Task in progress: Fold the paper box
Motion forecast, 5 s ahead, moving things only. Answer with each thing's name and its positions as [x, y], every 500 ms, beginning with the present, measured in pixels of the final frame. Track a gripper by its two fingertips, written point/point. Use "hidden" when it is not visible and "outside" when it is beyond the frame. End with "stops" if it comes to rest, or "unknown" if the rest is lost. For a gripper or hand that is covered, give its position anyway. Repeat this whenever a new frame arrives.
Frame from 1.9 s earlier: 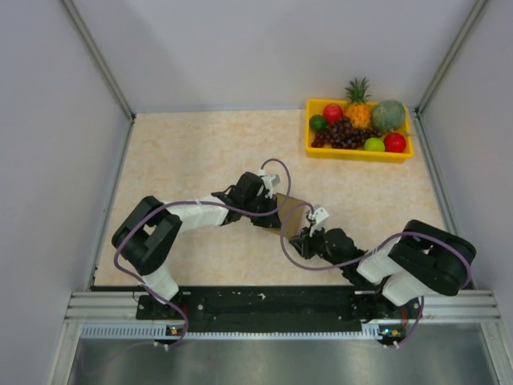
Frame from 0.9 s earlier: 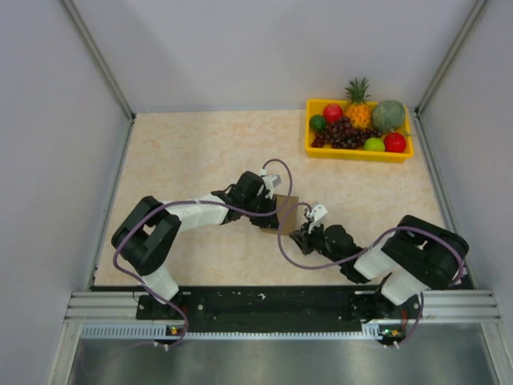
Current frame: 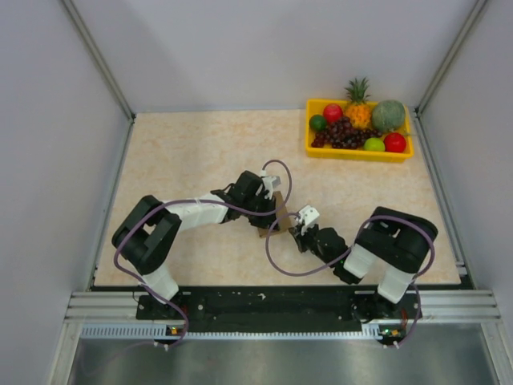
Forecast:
robot's left gripper: [278, 229]/[279, 229] [277, 230]/[280, 230] [269, 224]/[279, 226] [242, 229]/[255, 226] [250, 229]/[260, 225] [253, 229]/[259, 226] [254, 230]/[259, 228] [254, 230]/[258, 228] [256, 230]/[259, 228] [256, 229]/[259, 228] [242, 224]/[256, 222]
robot's right gripper: [289, 228]/[289, 228] [293, 231]/[294, 231] [290, 219]/[293, 219] [291, 228]/[296, 228] [287, 223]/[292, 223] [290, 226]/[293, 226] [289, 223]/[294, 223] [287, 217]/[290, 216] [286, 220]/[288, 220] [284, 223]/[286, 223] [289, 223]/[294, 224]

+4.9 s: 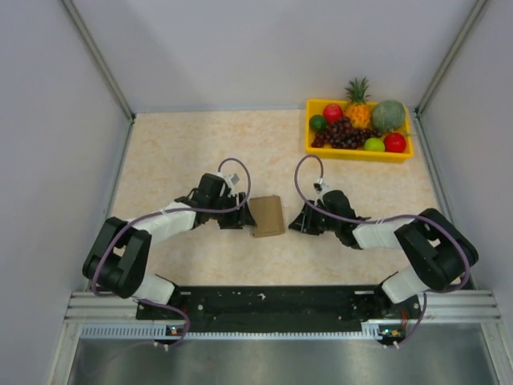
brown paper box: [267, 216] [262, 216] [261, 217] [261, 217] [260, 221] [259, 226] stops
robot's left gripper: [243, 226]/[256, 224] [244, 215]/[257, 214] [241, 194]/[256, 196] [236, 236]/[248, 232] [247, 237]/[258, 230] [228, 213]/[242, 208] [237, 225]/[247, 223] [237, 231]/[246, 230] [237, 235]/[246, 233] [238, 239]/[247, 238] [235, 239]/[246, 238]
robot's right gripper: [289, 226]/[294, 226] [282, 223]/[285, 223] [276, 226]/[283, 225] [274, 185]/[281, 184] [271, 210]/[276, 211] [277, 234]/[283, 235] [280, 233]/[284, 232] [278, 235]/[282, 234] [276, 237]/[280, 236] stops

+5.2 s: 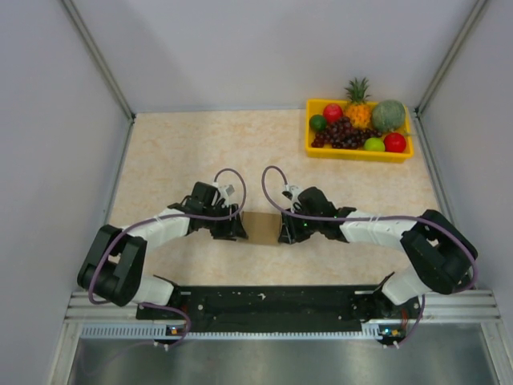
brown paper box: [261, 228] [260, 228] [259, 229] [258, 229] [254, 225] [258, 223] [262, 223] [259, 220] stops
robot's left gripper: [237, 238]/[247, 237] [239, 238]/[249, 237] [238, 235]/[247, 234] [231, 231]/[244, 231] [229, 228]/[245, 226] [234, 227]/[245, 225] [240, 227]/[244, 226] [234, 218]/[243, 216] [239, 214]/[241, 213] stops
robot's right gripper: [279, 240]/[284, 238] [276, 244]/[279, 242] [269, 253]/[271, 253] [270, 240]/[275, 241] [268, 223]/[274, 223] [273, 225]/[279, 223] [275, 234]/[281, 233] [274, 229]/[280, 227] [272, 226]/[278, 224] [276, 226]/[283, 224] [274, 227]/[279, 226]

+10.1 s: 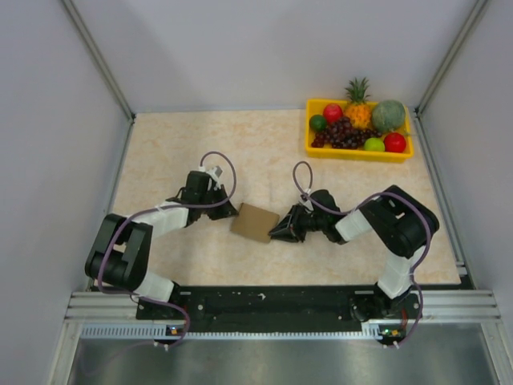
robot's left gripper: [238, 214]/[238, 214] [234, 214]/[238, 213] [218, 220]/[242, 222] [225, 215]/[251, 219] [224, 225]/[246, 223] [231, 228]/[248, 225] [232, 228]/[246, 225] [232, 228]/[244, 225] [236, 228]/[243, 226] stops
robot's right gripper: [268, 233]/[270, 236] [266, 231]/[268, 234] [268, 224]/[271, 227] [270, 220]/[278, 221] [272, 225]/[280, 222] [270, 234]/[277, 229] [269, 230]/[275, 224] [269, 234]/[274, 231] [269, 237]/[273, 237] [267, 232]/[275, 233] [271, 224]/[278, 222]

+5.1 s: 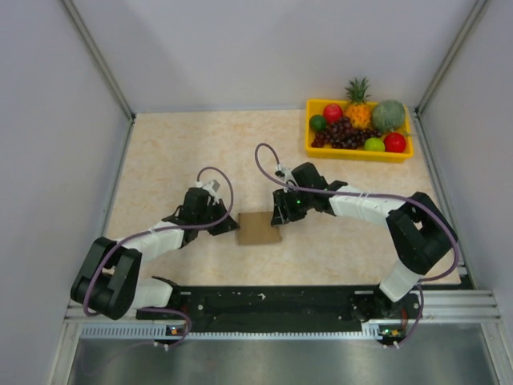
brown paper box: [259, 228] [256, 228] [255, 228] [254, 227] [252, 227] [252, 230] [250, 232] [249, 233] [250, 232] [251, 234] [253, 235]
robot's right gripper: [272, 224]/[280, 221] [274, 229]/[279, 226] [272, 232]/[277, 230] [269, 234]/[275, 232] [269, 236]/[275, 234] [269, 237]/[272, 236] [267, 246]/[269, 246] [264, 246]/[268, 249] [262, 240]/[266, 244] [260, 237]/[264, 244] [259, 240]/[262, 247]

